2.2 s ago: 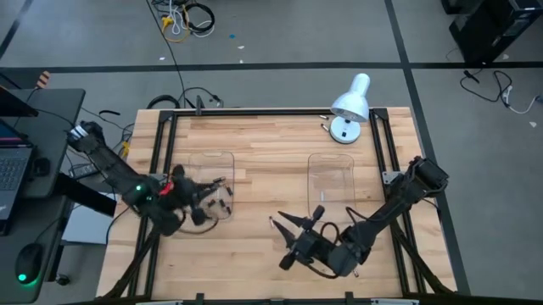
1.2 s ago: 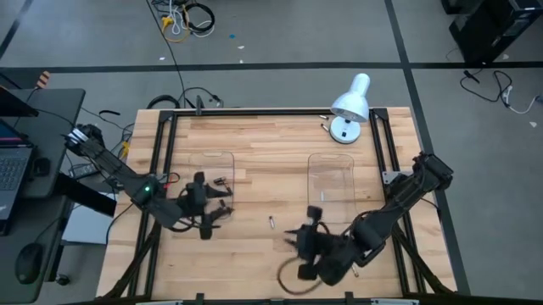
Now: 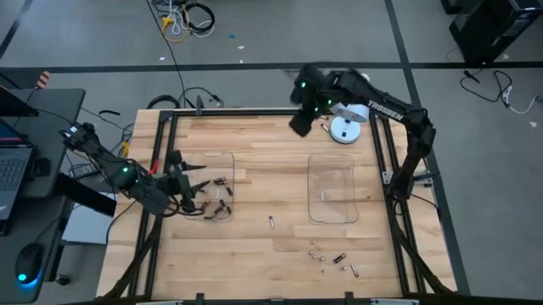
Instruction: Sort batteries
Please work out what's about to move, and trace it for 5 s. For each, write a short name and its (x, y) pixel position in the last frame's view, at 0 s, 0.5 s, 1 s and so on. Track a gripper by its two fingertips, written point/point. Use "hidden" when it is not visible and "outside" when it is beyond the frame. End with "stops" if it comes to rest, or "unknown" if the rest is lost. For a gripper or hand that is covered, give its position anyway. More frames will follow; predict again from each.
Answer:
robot's left gripper: (207, 167)/(211, 180) (208, 169)/(211, 182) (209, 172)/(211, 186) (212, 178)/(214, 192) (220, 188)/(222, 201) stops
robot's right gripper: (295, 123)/(297, 120) (274, 182)/(273, 177) (266, 204)/(267, 198) (261, 214)/(263, 207) (267, 222)/(269, 215) (264, 223)/(267, 217) (269, 222)/(271, 216) (269, 223)/(271, 217) (272, 224)/(275, 218) (270, 225)/(272, 219) (252, 218)/(253, 211)

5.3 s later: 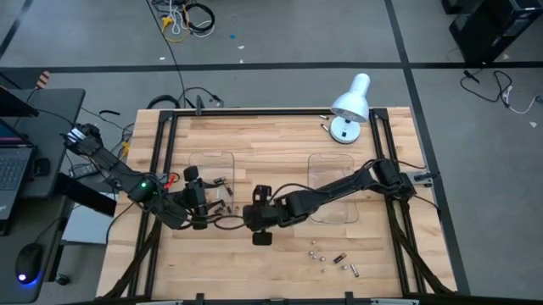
robot's left gripper: (220, 187)/(222, 200) (220, 186)/(223, 200) (220, 184)/(223, 198) (220, 183)/(223, 197) (221, 182)/(224, 196) (223, 184)/(226, 197) (225, 185)/(228, 198) (226, 183)/(230, 196) (226, 182)/(230, 195) stops
robot's right gripper: (248, 217)/(248, 211) (242, 208)/(243, 204) (246, 209)/(246, 208) (269, 206)/(269, 204) (293, 225)/(292, 220) (311, 241)/(310, 238) (313, 258)/(313, 253) (315, 263)/(317, 256) (323, 266)/(325, 259) (323, 264)/(324, 257) (323, 262)/(324, 255)

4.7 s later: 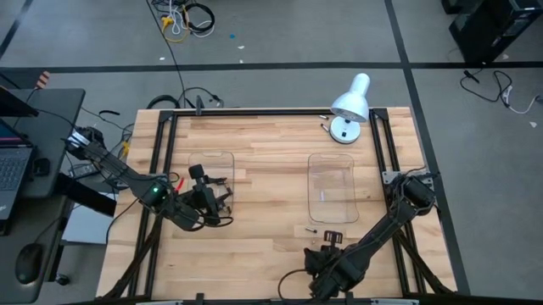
robot's right gripper: (323, 264)/(324, 257) (324, 262)/(325, 255) (323, 262)/(324, 255) (323, 265)/(324, 257) (322, 265)/(324, 258) (322, 264)/(323, 257) (322, 263)/(323, 258) (326, 258)/(326, 255) (327, 244)/(328, 241) (310, 191)/(311, 188) (322, 179)/(323, 176)

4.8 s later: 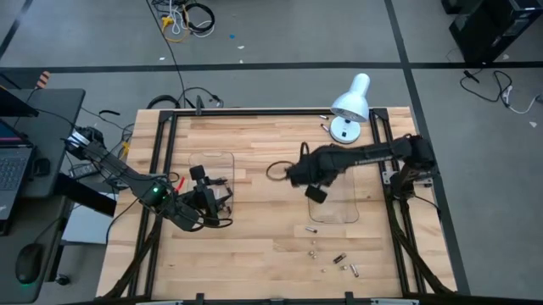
robot's right gripper: (325, 177)/(326, 174) (320, 182)/(321, 179) (313, 184)/(315, 180) (312, 187)/(314, 183) (315, 261)/(315, 258) (316, 262)/(316, 259) (312, 256)/(312, 249) (310, 258)/(311, 249) (310, 258)/(311, 250) (311, 256)/(311, 251) (309, 252)/(309, 250)

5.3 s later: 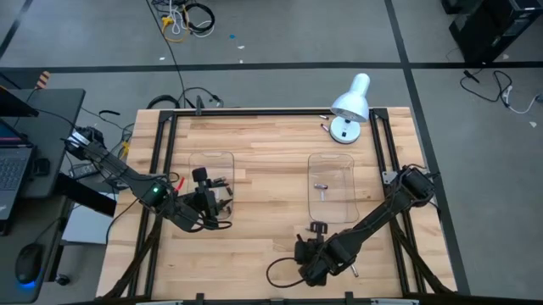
robot's right gripper: (306, 253)/(307, 250) (305, 233)/(306, 230) (320, 197)/(321, 194) (321, 196)/(322, 194) (318, 201)/(320, 198) (314, 208)/(316, 203) (319, 253)/(318, 247) (319, 261)/(319, 254) (316, 260)/(316, 253) stops

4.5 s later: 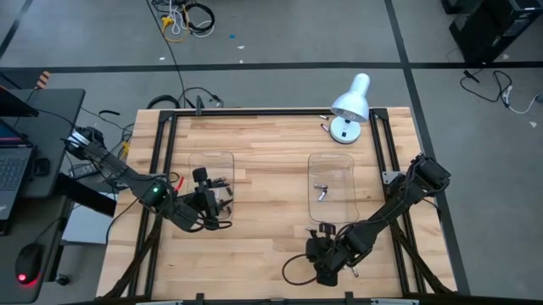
robot's right gripper: (314, 260)/(314, 253) (314, 260)/(314, 253) (314, 260)/(315, 253) (314, 260)/(315, 253) (314, 259)/(315, 253) (316, 259)/(316, 256) (316, 262)/(316, 253) (312, 262)/(311, 254) (312, 250)/(310, 241) stops

